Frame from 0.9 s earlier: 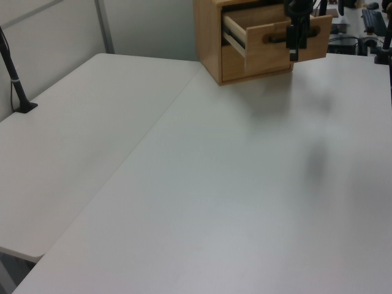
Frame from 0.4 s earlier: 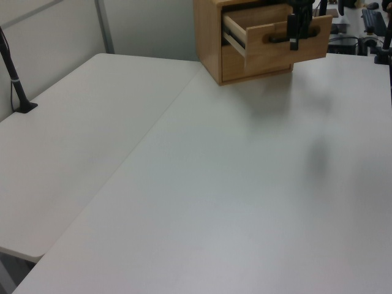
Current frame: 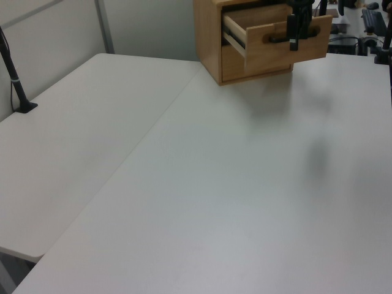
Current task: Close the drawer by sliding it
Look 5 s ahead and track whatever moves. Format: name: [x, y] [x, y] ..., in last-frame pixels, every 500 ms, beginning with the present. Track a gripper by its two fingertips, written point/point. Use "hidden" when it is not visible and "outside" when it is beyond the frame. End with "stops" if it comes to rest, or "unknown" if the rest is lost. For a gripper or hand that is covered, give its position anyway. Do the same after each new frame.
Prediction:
wooden drawer with black handle: [277, 37] [277, 37] [277, 37] [275, 36] [267, 29] [258, 22] [253, 18] [249, 16] stops
black robot gripper: [293, 50]/[303, 39] [298, 53]/[304, 48] [291, 53]/[296, 51] [283, 51]/[286, 51] [273, 47]/[276, 47] [264, 41]/[267, 41] [257, 38]/[260, 38] [258, 28]/[261, 28] [257, 26]/[263, 26] [265, 41]/[276, 35] [269, 50]/[284, 41]

